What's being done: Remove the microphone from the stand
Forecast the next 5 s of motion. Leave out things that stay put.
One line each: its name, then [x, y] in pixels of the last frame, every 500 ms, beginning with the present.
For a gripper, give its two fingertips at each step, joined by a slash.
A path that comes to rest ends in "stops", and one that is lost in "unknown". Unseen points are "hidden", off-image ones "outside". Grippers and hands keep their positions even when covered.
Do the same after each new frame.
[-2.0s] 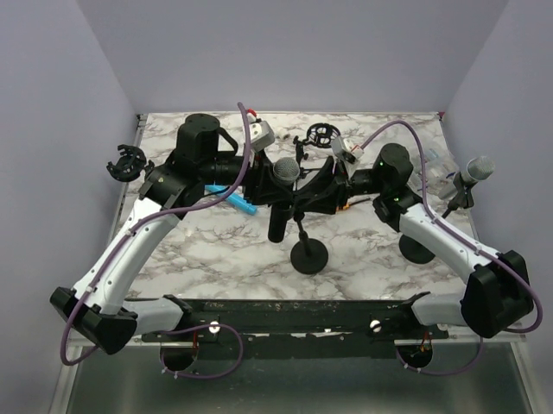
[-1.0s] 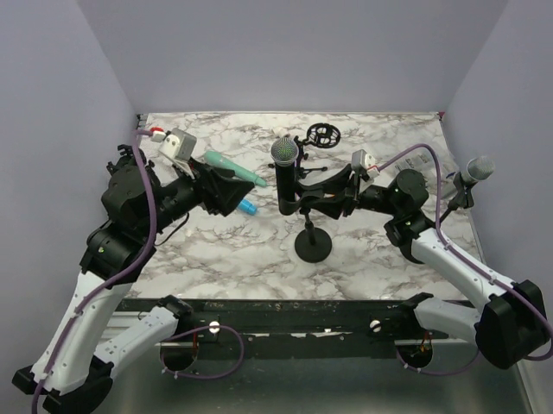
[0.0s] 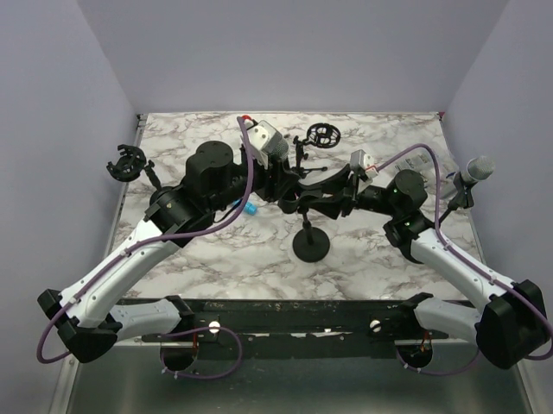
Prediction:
black microphone: [283, 173] [277, 173] [278, 171] [290, 166] [267, 143] [218, 160] [221, 195] [224, 212] [228, 204] stops
round-base stand with ring clip: [306, 229] [296, 230] [287, 226] [285, 228] [287, 227] [289, 225] [291, 222] stops
robot's left gripper: [286, 164]/[296, 173] [275, 169]/[286, 177] [282, 158]/[293, 169] [299, 165]/[304, 179] [285, 132]/[296, 143] [201, 166]/[214, 165] [215, 206]/[223, 199] [214, 212]/[220, 203] [214, 217]/[226, 195] [216, 208]/[229, 183] [225, 162]/[245, 149]
robot's right gripper: [306, 201]/[308, 189] [302, 206]/[303, 192] [302, 201]/[304, 188] [298, 204]/[299, 191] [296, 204]/[299, 190] [302, 202]/[308, 188] [303, 203]/[310, 188] [303, 203]/[309, 188] [302, 201]/[308, 186] [301, 197]/[309, 183] [302, 205]/[319, 186]

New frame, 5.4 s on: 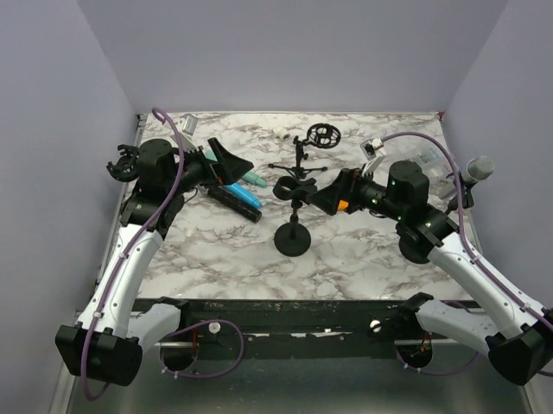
robot's right gripper: [308, 197]/[327, 191] [300, 182]/[318, 185] [300, 197]/[316, 200] [299, 199]/[317, 201] [296, 197]/[307, 203] [292, 193]/[296, 198] [286, 177]/[294, 182] [306, 177]/[329, 181] [358, 190]/[389, 199] [402, 206]/[428, 225] [420, 212]/[440, 234]

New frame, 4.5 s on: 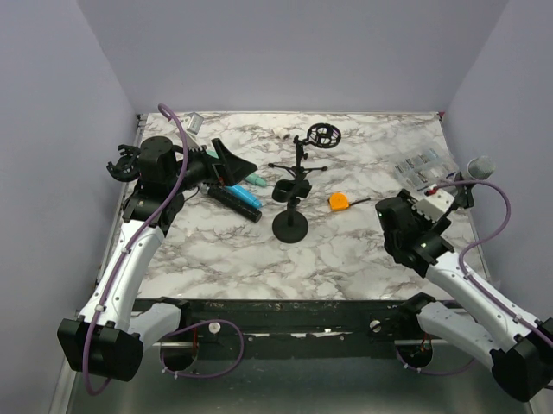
silver microphone: [468, 176] [468, 176] [468, 176] [466, 174] [461, 167] [410, 157] [397, 169] stops
round-base stand with spring clamp: [434, 227] [434, 227] [434, 227] [433, 225] [431, 222] [386, 215] [378, 220] stops
robot's left gripper: [236, 165]/[256, 165] [236, 164]/[256, 165] [237, 163]/[256, 164] [237, 163]/[256, 164] [237, 163]/[256, 164] [237, 163]/[256, 164] [237, 163]/[256, 164] [237, 164]/[256, 164] [238, 164]/[257, 164] [243, 167]/[262, 168] [265, 173]/[284, 192]
robot's right gripper: [402, 206]/[428, 225] [420, 212]/[440, 234] [425, 212]/[444, 235] [430, 220]/[441, 230] [433, 220]/[437, 225] [390, 210]/[395, 213] [374, 212]/[389, 219] [362, 212]/[392, 228] [328, 228]/[353, 238] [351, 212]/[376, 214] [375, 196]/[410, 199]

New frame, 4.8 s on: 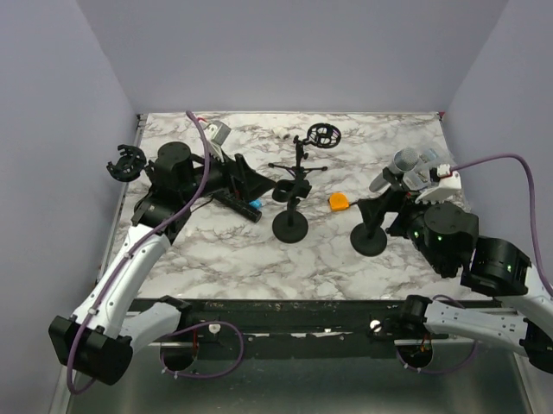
silver microphone: [396, 168] [396, 168] [397, 168] [397, 168] hidden hidden hidden hidden hidden [262, 136] [221, 193]
round-base stand with spring clamp: [378, 219] [378, 219] [378, 219] [376, 221] [361, 228] [346, 236] [339, 239] stops
robot's left gripper: [256, 171]/[276, 182] [314, 162]/[336, 187] [376, 142]/[400, 170] [396, 138]/[419, 162] [385, 146]/[398, 158] [363, 155]/[377, 167] [356, 164]/[370, 176] [355, 164]/[369, 176] [350, 148]/[366, 160] [258, 102]/[280, 112] [200, 178]/[218, 179]
robot's right gripper: [361, 199]/[394, 201] [395, 194]/[432, 201] [399, 197]/[434, 206] [414, 201]/[445, 207] [384, 207]/[419, 204] [358, 208]/[388, 200] [344, 212]/[369, 203] [344, 205]/[349, 202] [342, 202]/[351, 199] stops

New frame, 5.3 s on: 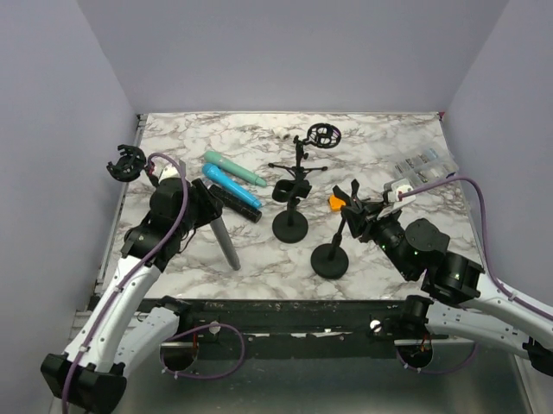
silver microphone: [217, 228] [222, 230] [225, 228] [229, 221] [232, 216] stops
robot's left gripper: [208, 208]/[222, 202] [202, 224]/[207, 211] [199, 228]/[200, 214] [202, 229]/[202, 204] [200, 222]/[201, 195] [198, 183]/[206, 158] [204, 160]/[226, 149] [205, 164]/[231, 163] stops
robot's right gripper: [345, 204]/[354, 200] [345, 204]/[355, 201] [345, 205]/[355, 201] [345, 205]/[355, 201] [344, 198]/[355, 195] [341, 189]/[352, 185] [336, 193]/[357, 187] [348, 196]/[380, 193] [348, 188]/[358, 187] [343, 188]/[351, 187] [342, 196]/[346, 195]

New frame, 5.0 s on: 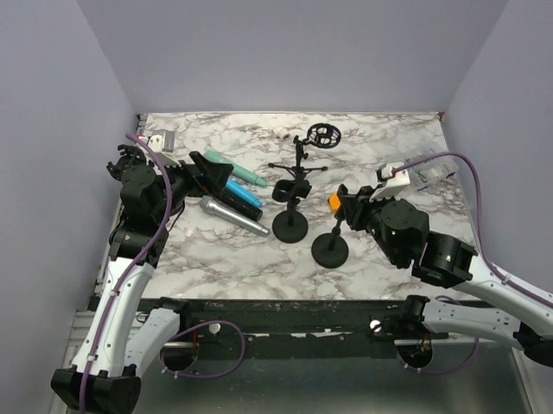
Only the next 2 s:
robot's left gripper: [205, 165]/[231, 164] [206, 165]/[232, 165] [206, 165]/[232, 165] [208, 169]/[235, 174] [185, 189]/[214, 205]
robot's right gripper: [341, 198]/[346, 197] [331, 209]/[337, 208] [329, 214]/[344, 211] [339, 203]/[366, 197] [398, 205]/[422, 199]

